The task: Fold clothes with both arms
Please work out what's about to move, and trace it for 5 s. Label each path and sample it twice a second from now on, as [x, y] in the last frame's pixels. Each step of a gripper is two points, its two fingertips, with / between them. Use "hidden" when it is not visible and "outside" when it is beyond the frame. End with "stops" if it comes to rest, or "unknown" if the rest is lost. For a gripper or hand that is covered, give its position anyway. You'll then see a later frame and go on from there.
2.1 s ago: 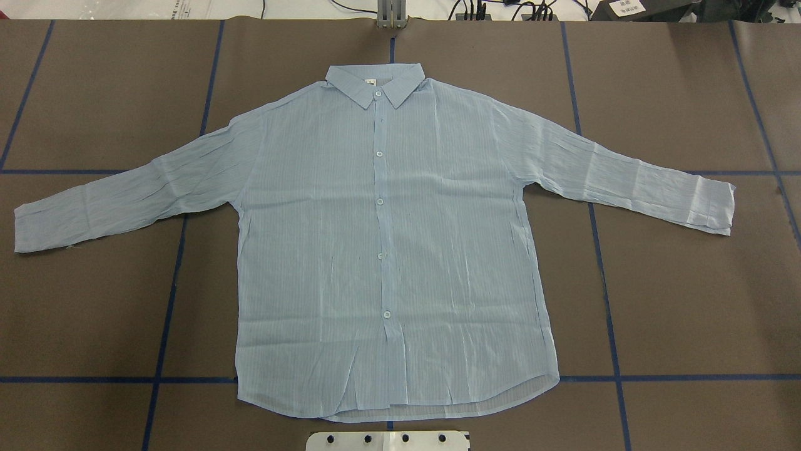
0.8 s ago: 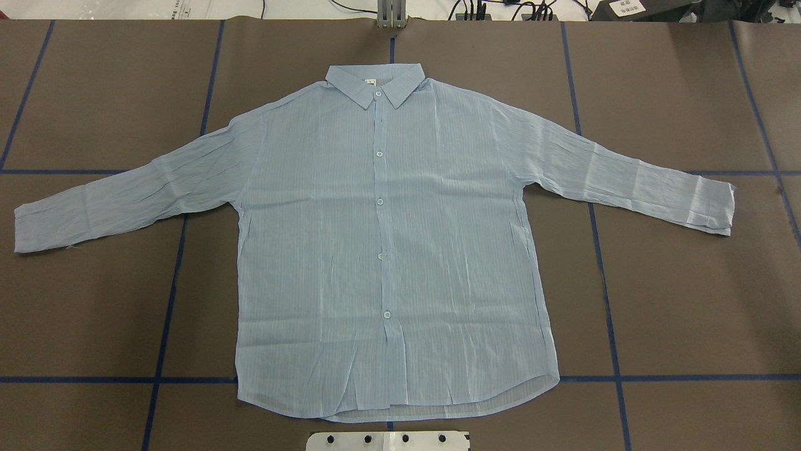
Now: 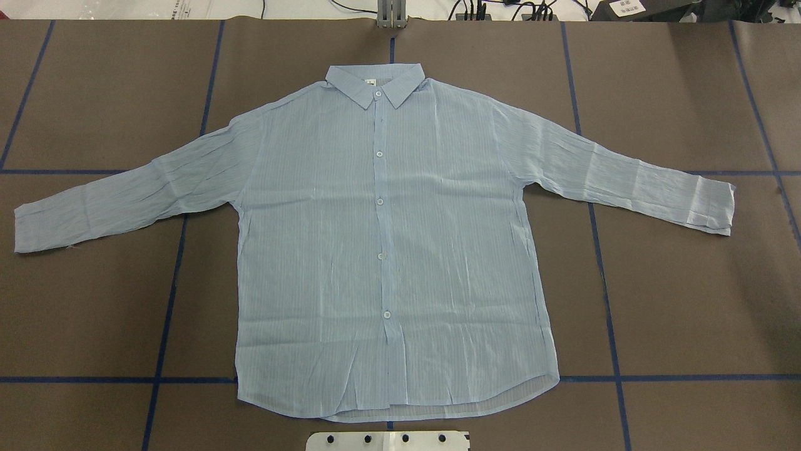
light blue button-up shirt: [382, 239] [382, 239] [382, 239] [382, 239] [382, 239] [382, 239] [382, 238] [377, 238] [370, 240] [365, 242] [363, 243]
robot's right gripper: outside [737, 173]/[775, 176] [719, 190]/[753, 193] [715, 197]/[745, 198] [718, 199]/[740, 200] [726, 197]/[726, 197] [708, 158]/[708, 158] [614, 111]/[614, 111] [472, 106]/[472, 106] [361, 112]/[361, 112] [308, 138]/[309, 138]

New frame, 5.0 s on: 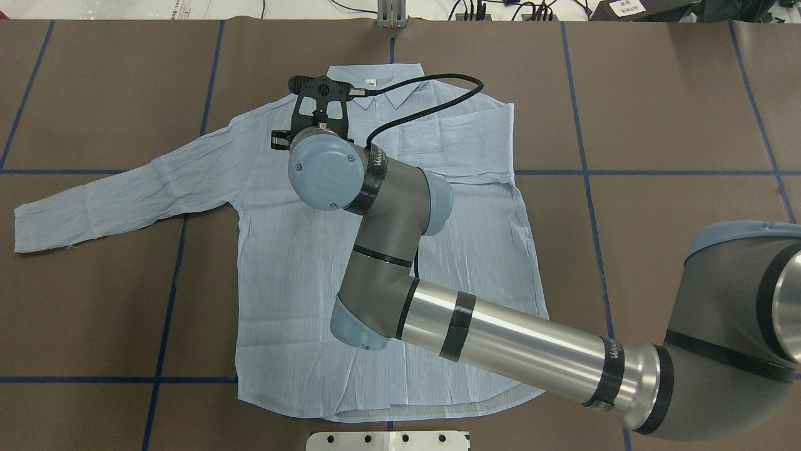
robot's left gripper: outside outside outside outside outside outside outside/[7, 225] [6, 239]/[32, 240] [9, 246]/[36, 247] [12, 246]/[35, 247] [23, 245]/[24, 245]
robot's right gripper: [310, 136]/[311, 136] [293, 155]/[303, 156] [280, 140]/[321, 142] [391, 78]/[440, 82] [570, 59]/[617, 52] [681, 79]/[728, 71] [702, 92]/[750, 84] [707, 99]/[755, 91] stops

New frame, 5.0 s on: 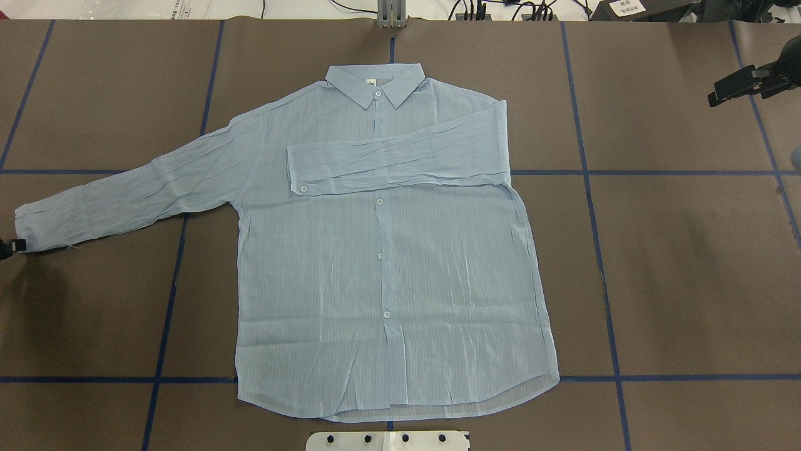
light blue button-up shirt: [362, 244] [366, 244] [371, 243] [377, 245] [384, 248] stops
robot's left gripper: [23, 245]/[25, 245] [37, 238]/[37, 238] [102, 169]/[102, 169] [221, 95]/[221, 95] [357, 108]/[358, 108] [409, 157]/[409, 157] [426, 176]/[447, 177] [386, 191]/[431, 198] [319, 215]/[365, 227] [259, 294]/[306, 300] [233, 364]/[281, 368]
robot's right gripper: [711, 101]/[759, 93] [711, 101]/[759, 94] [711, 101]/[759, 94] [712, 103]/[761, 96] [716, 107]/[765, 100] [717, 108]/[766, 102] [716, 107]/[765, 101] [676, 114]/[726, 115] [576, 196]/[627, 204] [544, 300]/[596, 308] [542, 312]/[593, 319]

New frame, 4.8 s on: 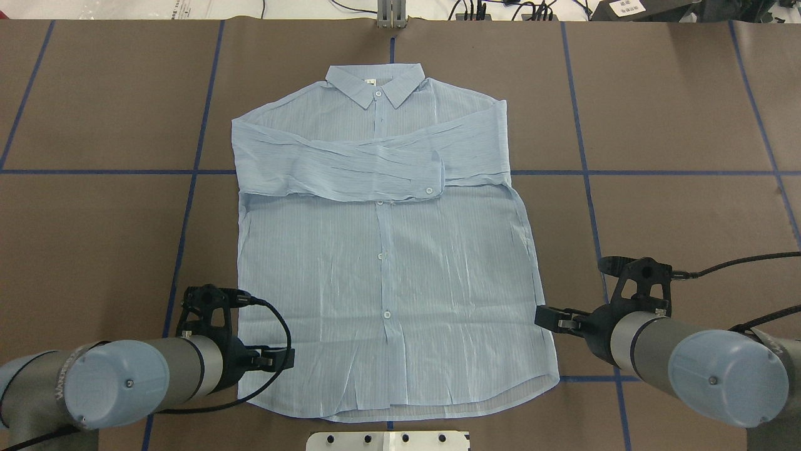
robot's left gripper: [241, 347]/[289, 351] [223, 386]/[272, 389] [239, 395]/[266, 396] [249, 390]/[251, 390] [248, 385]/[249, 385] [251, 378]/[252, 378] [253, 370]/[253, 370] [253, 369]/[254, 369] [252, 368]/[252, 368] [253, 368]/[254, 368] [253, 376]/[253, 376]
robot's right gripper: [542, 311]/[593, 319] [542, 312]/[593, 320] [541, 312]/[593, 320] [540, 312]/[591, 319] [541, 313]/[592, 320] [540, 325]/[588, 336] [536, 341]/[567, 349] [539, 354]/[566, 361] [541, 369]/[559, 373] [551, 374]/[551, 374] [574, 382]/[574, 382]

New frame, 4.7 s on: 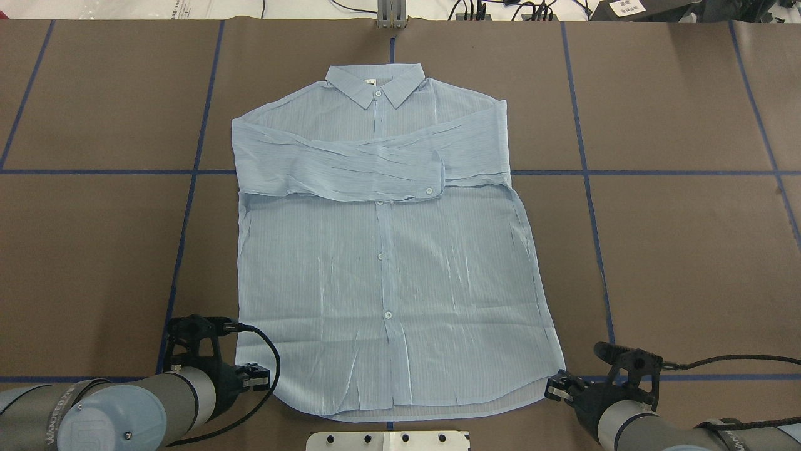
light blue button-up shirt: [388, 249] [391, 269] [394, 290] [395, 266] [391, 218] [390, 206] stops
robot's left gripper: [255, 368]/[255, 368] [240, 394]/[241, 394] [197, 426]/[197, 426] [250, 305]/[250, 305] [233, 168]/[233, 168] [252, 127]/[252, 127] [250, 136]/[250, 136] [257, 148]/[257, 148] [246, 155]/[270, 156] [220, 203]/[263, 208] [234, 252]/[275, 254]
robot's right gripper: [559, 375]/[560, 375] [587, 393]/[587, 393] [610, 392]/[611, 393] [573, 295]/[573, 295] [558, 185]/[558, 185] [526, 136]/[526, 136] [514, 141]/[514, 141] [514, 147]/[515, 147] [497, 136]/[525, 146] [498, 135]/[544, 147] [497, 135]/[543, 147]

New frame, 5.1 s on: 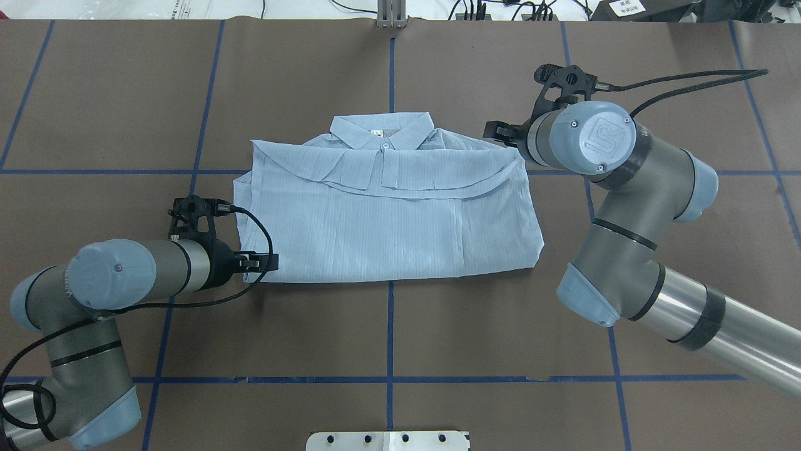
light blue button-up shirt: [388, 205] [388, 205] [385, 205] [348, 204] [305, 190] [260, 170] [254, 168] stops
robot's left gripper: [237, 257]/[277, 259] [253, 269]/[277, 271] [263, 266]/[263, 266] [205, 227]/[206, 227] [150, 137]/[150, 137] [164, 57]/[165, 57] [146, 25]/[174, 37] [123, 13]/[168, 34] [120, 15]/[164, 36] stops
robot's right gripper: [497, 135]/[543, 147] [497, 135]/[543, 147] [497, 135]/[543, 147] [492, 138]/[538, 150] [483, 142]/[529, 154] [459, 143]/[506, 155] [420, 130]/[465, 147] [363, 127]/[399, 151] [340, 147]/[371, 169] [335, 153]/[364, 173] [337, 159]/[362, 176]

